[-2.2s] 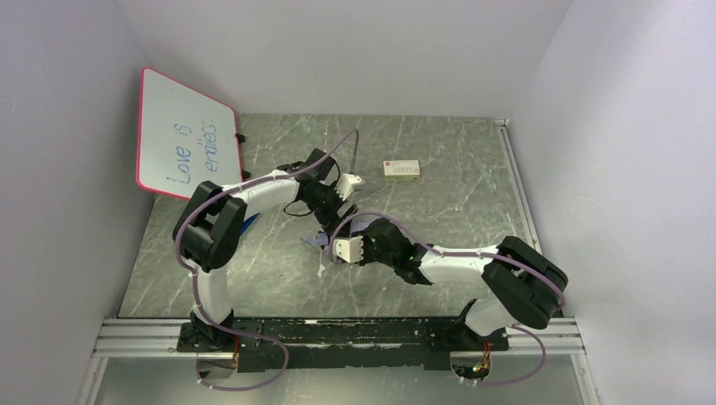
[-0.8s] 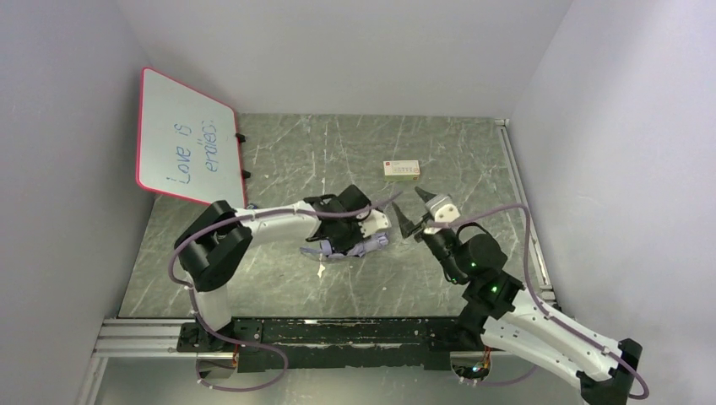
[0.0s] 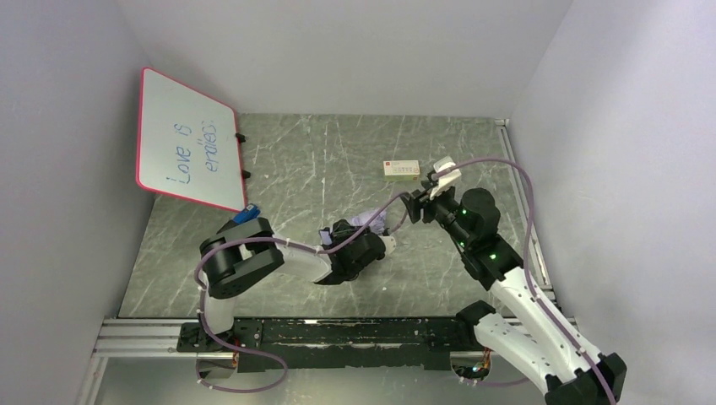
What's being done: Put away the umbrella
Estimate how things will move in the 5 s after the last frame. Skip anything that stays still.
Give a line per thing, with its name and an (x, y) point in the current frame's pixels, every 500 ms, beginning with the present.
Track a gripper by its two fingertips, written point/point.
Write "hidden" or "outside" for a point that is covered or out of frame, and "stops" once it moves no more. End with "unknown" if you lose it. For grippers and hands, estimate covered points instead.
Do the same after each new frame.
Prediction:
folded lavender umbrella: (354, 228) (355, 229) (345, 233) (343, 234) (343, 234) (342, 235) (340, 236) stops
robot's left gripper: (344, 229)/(346, 235) (345, 231)/(346, 237) (333, 230)/(333, 236) (333, 232)/(333, 237) (333, 233)/(333, 238) (333, 234)/(333, 239) (333, 233)/(332, 238) (334, 239)/(335, 242) (330, 246)/(332, 249) (272, 214)/(291, 218) (296, 188)/(320, 198)
robot's right gripper: (402, 191)/(421, 180) (416, 212)/(433, 185) (395, 173)/(412, 157) (367, 212)/(366, 191) (357, 240)/(351, 221) (356, 243)/(350, 225) (353, 238)/(351, 231) (352, 236)/(351, 228) (352, 236)/(351, 227) (352, 239)/(351, 230) (352, 242)/(351, 234)

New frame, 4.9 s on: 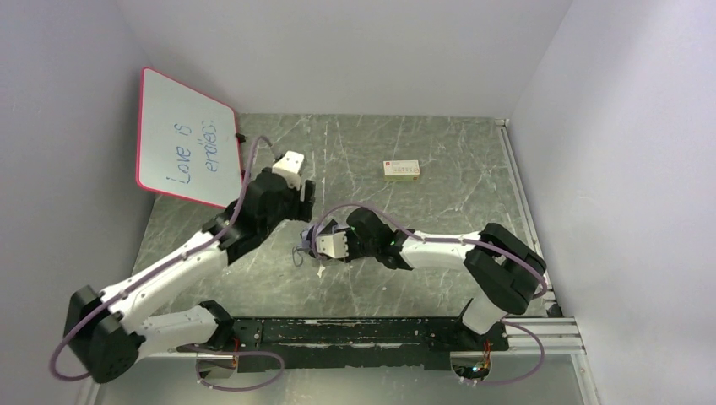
folded lavender umbrella: (336, 238) (336, 238) (339, 241) (343, 244) (346, 247) (350, 249) (355, 250) stops
robot's left gripper: (290, 190)/(315, 198) (323, 211)/(337, 226) (327, 223)/(338, 240) (332, 242)/(338, 251) (340, 252)/(341, 253) (341, 252)/(343, 254) stops
robot's right gripper: (352, 242)/(351, 233) (352, 245)/(351, 236) (357, 247)/(356, 239) (359, 248)/(357, 240) (364, 256)/(362, 241) (369, 249)/(376, 230) (389, 233)/(404, 230) (384, 256)/(396, 252) (363, 268)/(368, 253) (374, 268)/(374, 252) (370, 259)/(370, 245)

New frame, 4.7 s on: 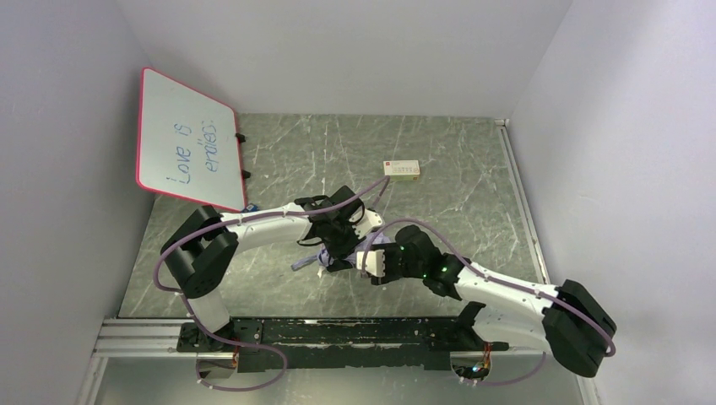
robot's right gripper: (373, 266)/(373, 251) (370, 257)/(369, 247) (370, 254)/(370, 249) (374, 252)/(374, 252) (380, 266)/(380, 266) (383, 274)/(383, 274) (381, 278)/(381, 278) (374, 279)/(374, 275) (383, 288)/(381, 270) (345, 287)/(357, 273) (371, 276)/(390, 273)

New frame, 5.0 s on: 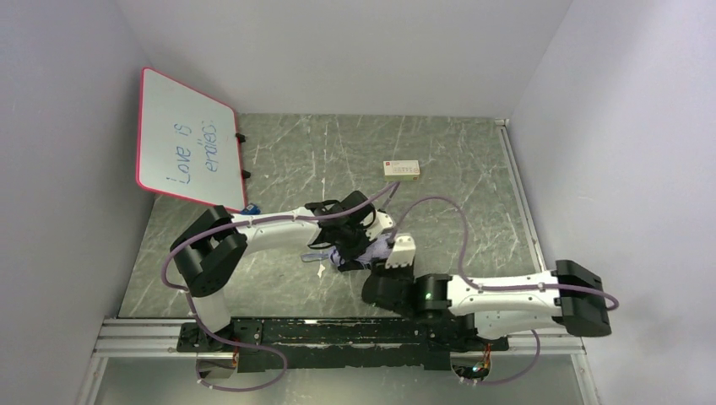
folded lavender umbrella: (365, 253) (360, 241) stops
robot's left gripper: (352, 253)/(354, 257) (348, 243)/(350, 246) stops
robot's right gripper: (372, 275)/(391, 273) (372, 259)/(392, 253) (372, 258)/(390, 253) (376, 257)/(388, 254) (379, 255)/(382, 255) (377, 256)/(377, 256) (374, 292)/(374, 292) (372, 273)/(383, 270) (371, 263)/(373, 245) (386, 281)/(380, 264) (383, 272)/(378, 256)

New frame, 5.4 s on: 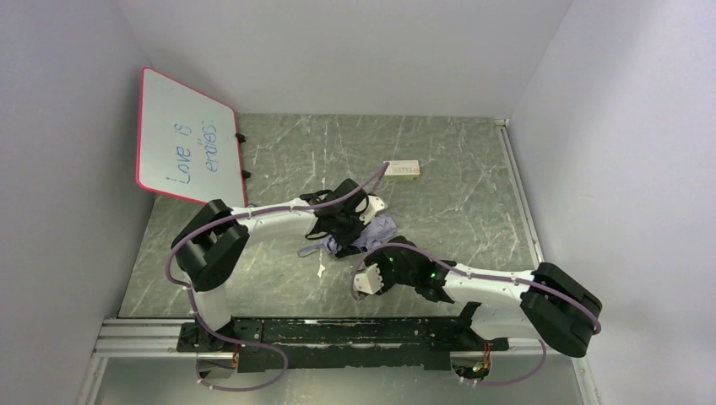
robot's right gripper: (380, 265)/(375, 249) (376, 257)/(373, 242) (370, 248)/(374, 232) (373, 237)/(385, 227) (369, 245)/(379, 232) (391, 275)/(389, 258) (385, 270)/(381, 255) (381, 265)/(377, 250) (375, 259)/(374, 246) (378, 251)/(378, 250) (375, 255)/(375, 254)

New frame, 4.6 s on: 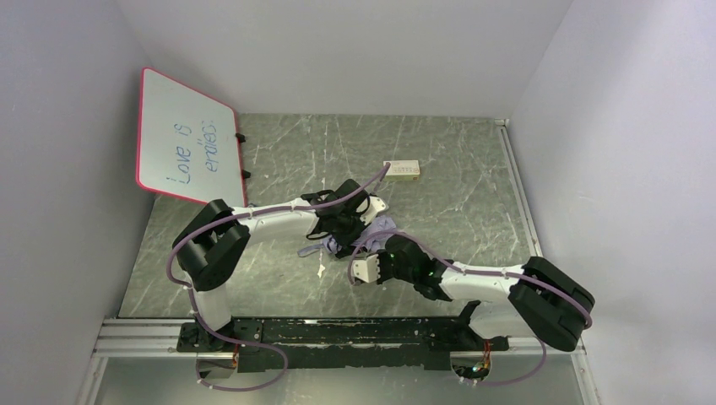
robot's right gripper: (377, 252)/(377, 251) (375, 255)/(375, 255) (378, 247)/(378, 247) (380, 245)/(380, 245) (377, 237)/(377, 237) (372, 232)/(372, 232) (369, 229)/(369, 229) (368, 226)/(369, 221) (368, 220)/(368, 220) (372, 221)/(374, 216) (378, 227)/(380, 225)

